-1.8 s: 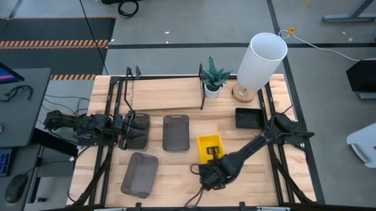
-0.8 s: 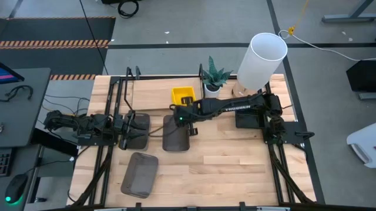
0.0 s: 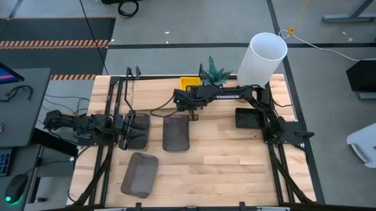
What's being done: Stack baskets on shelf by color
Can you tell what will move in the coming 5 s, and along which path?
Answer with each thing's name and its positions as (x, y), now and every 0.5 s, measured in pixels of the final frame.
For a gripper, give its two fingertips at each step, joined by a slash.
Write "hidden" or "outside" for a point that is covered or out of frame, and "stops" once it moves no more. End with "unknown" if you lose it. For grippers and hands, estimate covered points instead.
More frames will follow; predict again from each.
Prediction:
robot's left gripper: (145, 130)/(144, 134) (145, 130)/(144, 134) (145, 130)/(144, 134) (145, 130)/(144, 134) (145, 130)/(144, 134) (144, 129)/(142, 132) (144, 128)/(144, 132) (142, 140)/(142, 144) (132, 146)/(132, 151) (132, 142)/(133, 151) (130, 145)/(130, 150)
robot's right gripper: (189, 105)/(189, 105) (190, 107)/(190, 104) (188, 108)/(188, 103) (180, 112)/(180, 107) (186, 127)/(186, 121) (193, 129)/(194, 123) (207, 124)/(207, 118) (211, 127)/(212, 121) (212, 132)/(213, 126) stops

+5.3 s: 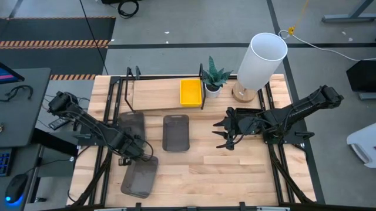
gray translucent basket: (132, 130) (143, 125) (166, 124) (173, 127) (174, 130) stops
gray translucent basket: (140, 175) (140, 175) (140, 175) (140, 175) (140, 175) (140, 175) (140, 175) (140, 175) (140, 175) (140, 174) (142, 164)
robot's left gripper: (130, 149)/(130, 149) (136, 145)/(136, 146) (160, 147)/(160, 147) (172, 149)/(172, 149) (171, 150)/(171, 150) (170, 149)/(170, 157) (155, 172)/(154, 178) (139, 195)/(140, 203) (137, 194)/(136, 203) (138, 196)/(137, 199) (137, 192)/(137, 192)
robot's right gripper: (212, 132)/(213, 126) (212, 134)/(213, 128) (212, 134)/(213, 128) (212, 134)/(213, 128) (213, 135)/(213, 129) (213, 135)/(213, 129) (213, 137)/(213, 131) (214, 139)/(213, 132) (214, 139)/(214, 133) (214, 142)/(214, 136) (214, 142)/(214, 136)

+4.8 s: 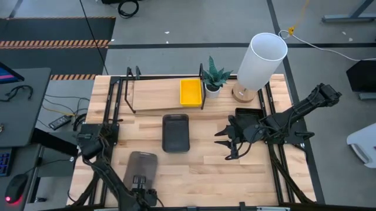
gray translucent basket: (176, 132) (176, 132) (176, 132) (176, 132) (175, 132) (175, 132) (171, 133) (167, 134) (163, 135) stops
gray translucent basket: (176, 134) (176, 134) (176, 134) (176, 134) (175, 134) (175, 134) (171, 134) (167, 135) (163, 136) stops
gray translucent basket: (140, 173) (145, 149) (155, 129) (168, 123) (172, 127) (173, 129) (170, 131) (166, 133) (163, 134) stops
robot's left gripper: (139, 196)/(139, 196) (139, 178)/(139, 178) (159, 148)/(159, 148) (175, 143)/(175, 143) (177, 150)/(177, 150) (175, 148)/(175, 155) (174, 149)/(174, 150) (164, 152)/(164, 152) (168, 151)/(169, 157) (168, 153)/(169, 161) (165, 154)/(165, 154)

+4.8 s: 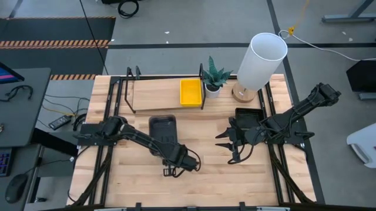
gray translucent basket: (163, 135) (160, 131) (161, 119) (164, 104) (166, 89) stops
gray translucent basket: (163, 136) (160, 132) (161, 119) (164, 105) (166, 90) stops
gray translucent basket: (163, 135) (160, 130) (161, 117) (164, 102) (166, 87) stops
black basket: (250, 118) (250, 118) (250, 118) (250, 118) (250, 118) (250, 118) (250, 118) (250, 118) (250, 118) (237, 120) (215, 124)
robot's left gripper: (168, 154)/(168, 157) (162, 151)/(162, 152) (166, 136)/(166, 136) (167, 112)/(167, 112) (170, 103)/(170, 104) (170, 99)/(171, 104) (170, 102)/(170, 108) (178, 117)/(178, 123) (176, 125)/(176, 130) (167, 120)/(167, 126) (163, 120)/(164, 126)
robot's right gripper: (215, 145)/(215, 139) (215, 145)/(215, 139) (216, 145)/(215, 139) (216, 146)/(215, 139) (217, 147)/(216, 141) (217, 148)/(217, 141) (219, 141)/(219, 135) (232, 128)/(234, 124) (243, 117)/(245, 114) (232, 121)/(234, 117) (197, 134)/(197, 130)

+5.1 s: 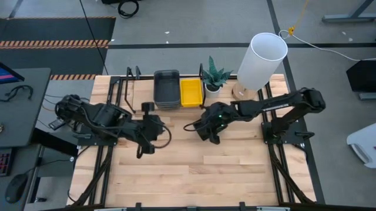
black basket: (210, 125) (210, 125) (210, 125) (210, 125) (211, 125) (208, 123) (201, 124) (188, 125) (170, 114) (151, 95) (144, 89)
robot's left gripper: (165, 124)/(165, 130) (179, 128)/(178, 134) (196, 135)/(195, 140) (204, 139)/(202, 144) (202, 131)/(198, 139) (202, 130)/(199, 136) (196, 134)/(196, 135) (186, 141)/(186, 142) (168, 130)/(168, 131) (152, 112)/(152, 113) (142, 103)/(142, 104)
robot's right gripper: (198, 135)/(198, 130) (212, 129)/(211, 125) (226, 127)/(226, 122) (232, 127)/(231, 123) (238, 133)/(236, 129) (237, 135)/(235, 131) (239, 140)/(237, 136) stops

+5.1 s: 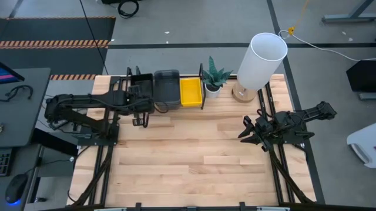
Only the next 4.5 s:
robot's left gripper: (145, 103)/(145, 104) (147, 106)/(147, 107) (146, 105)/(147, 107) (145, 101)/(147, 108) (146, 103)/(148, 109) (146, 101)/(148, 105) (148, 101)/(148, 106) (153, 97)/(154, 101) (156, 100)/(157, 104) (158, 109)/(158, 113)

